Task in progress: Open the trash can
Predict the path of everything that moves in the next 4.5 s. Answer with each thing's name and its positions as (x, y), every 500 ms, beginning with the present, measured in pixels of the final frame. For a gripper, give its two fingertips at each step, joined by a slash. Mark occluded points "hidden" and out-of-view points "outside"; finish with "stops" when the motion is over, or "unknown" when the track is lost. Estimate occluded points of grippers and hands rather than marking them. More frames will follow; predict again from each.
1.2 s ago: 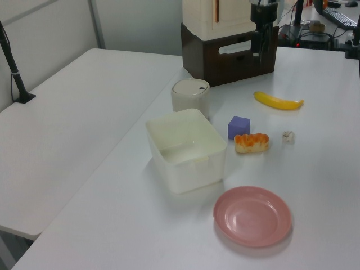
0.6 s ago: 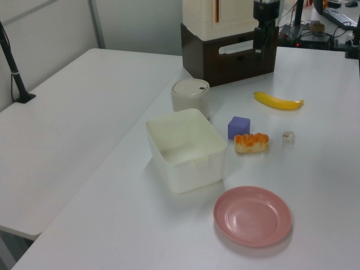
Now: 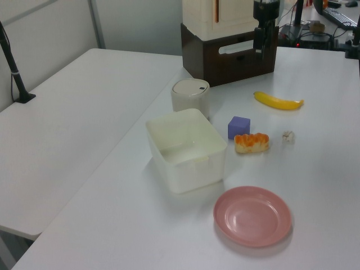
beige trash can lid: (190, 87) (190, 87) (190, 87) (190, 87) (190, 87) (190, 87) (190, 87) (189, 85) (183, 77) (179, 73)
gripper: (267, 48)/(259, 59) (266, 48)/(259, 59) (266, 55)/(260, 65) (258, 61)/(256, 65) (234, 65)/(234, 65) (207, 71)/(206, 71) (196, 83)/(195, 83) (195, 85)/(194, 86) (221, 61)/(218, 64) (251, 51)/(244, 62)

